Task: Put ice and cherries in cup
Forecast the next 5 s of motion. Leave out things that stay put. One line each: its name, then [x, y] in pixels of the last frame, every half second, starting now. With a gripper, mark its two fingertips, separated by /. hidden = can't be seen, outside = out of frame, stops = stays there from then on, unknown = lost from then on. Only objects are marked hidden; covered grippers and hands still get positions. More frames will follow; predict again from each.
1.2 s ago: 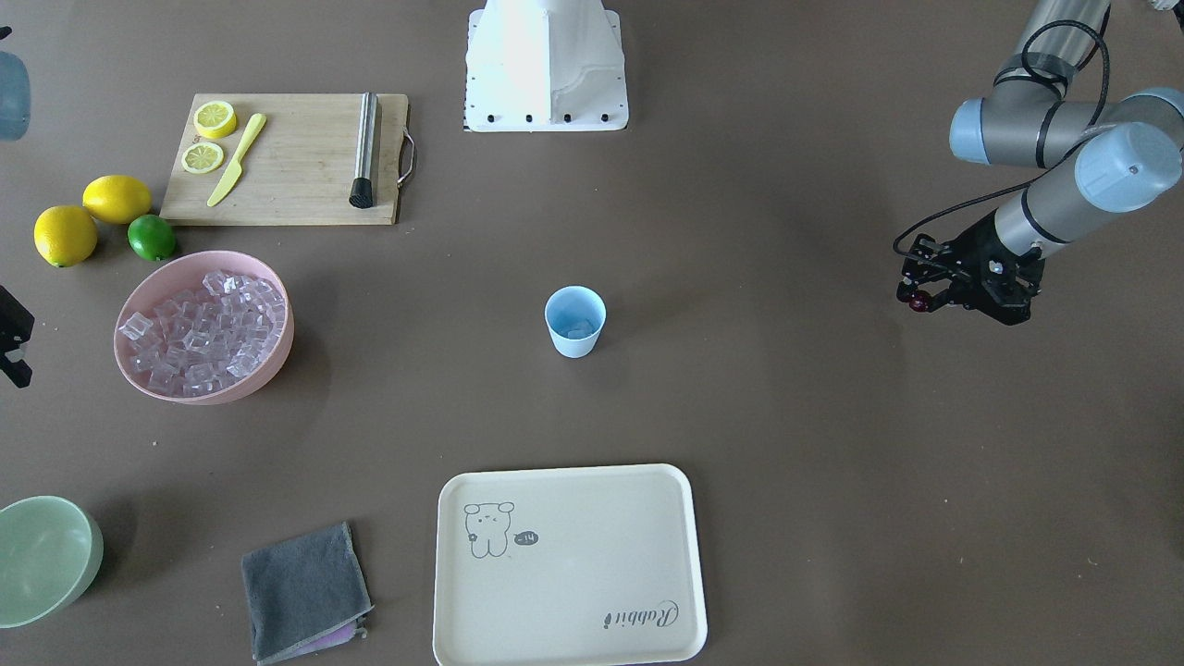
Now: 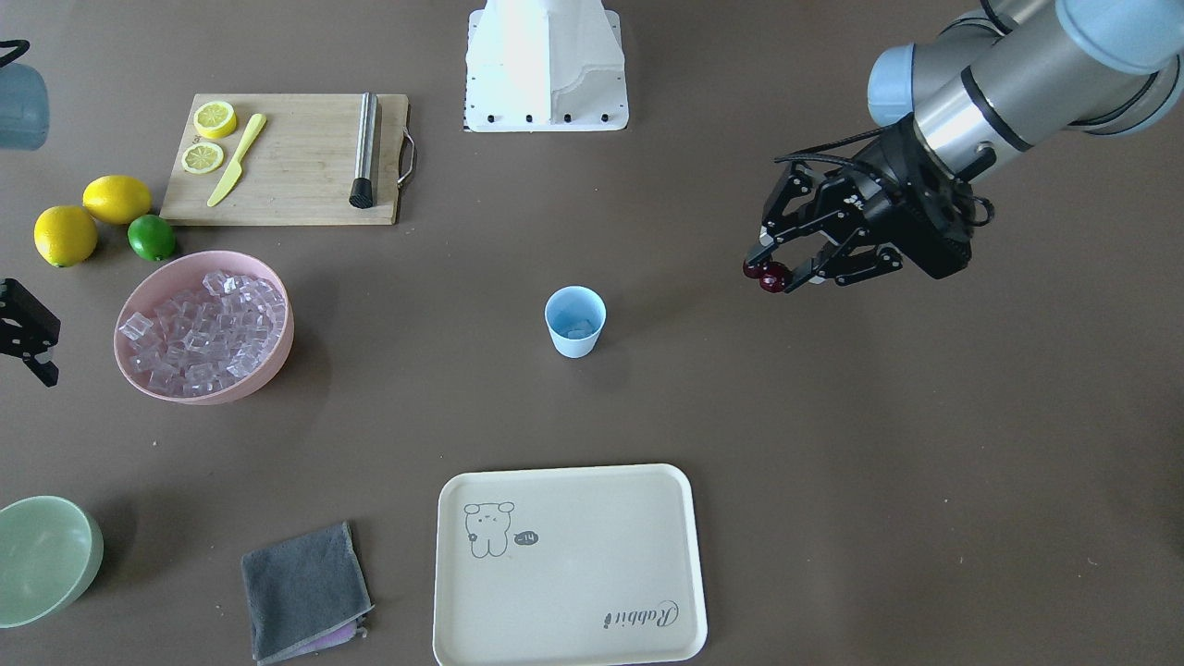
pair of dark red cherries: [766, 276] [643, 285] [613, 298] [582, 310] [577, 317] stops
robot's left gripper: [777, 285]/[746, 262] [652, 295]/[620, 272] [600, 322]/[568, 301] [592, 325]/[562, 306] [595, 315]/[566, 296] [597, 314]/[562, 292] [631, 319]/[569, 278] [784, 343]/[715, 304] [948, 354]/[874, 315] [1167, 345]/[1081, 319] outside
robot's right gripper: [50, 382]/outside [44, 384]/outside [40, 392]/outside [35, 395]/outside [31, 398]/outside [30, 398]/outside [31, 396]/outside [18, 387]/outside outside outside outside

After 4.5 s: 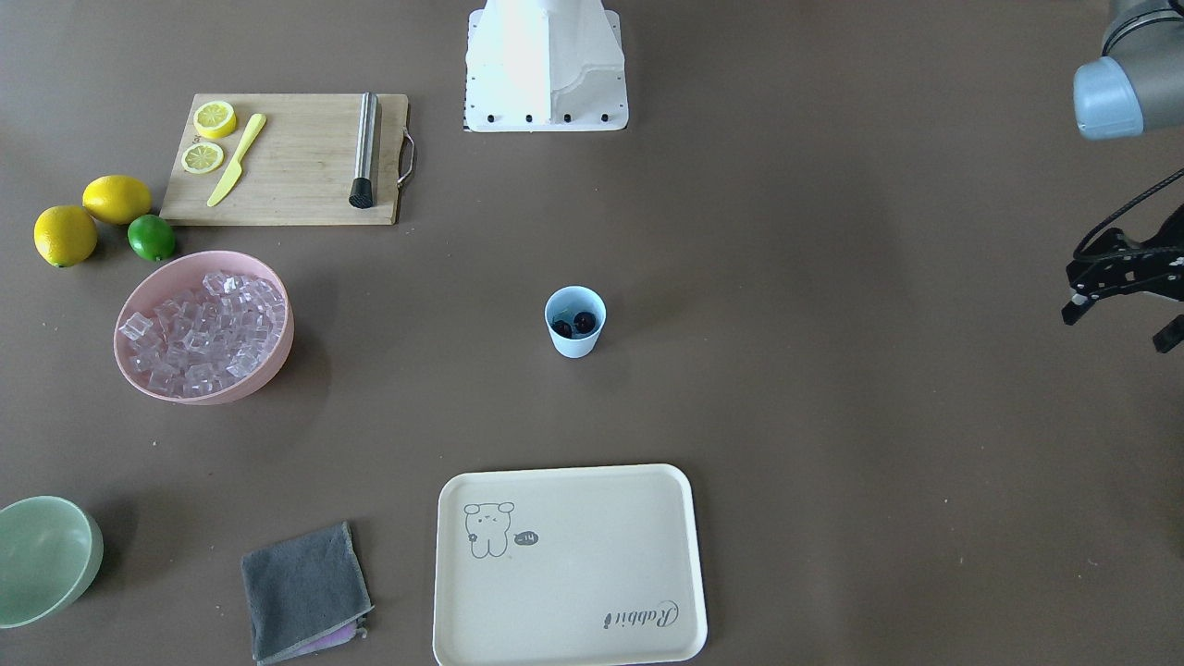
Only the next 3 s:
robot's left gripper: [1151, 348]/[1067, 321] outside outside outside outside stops

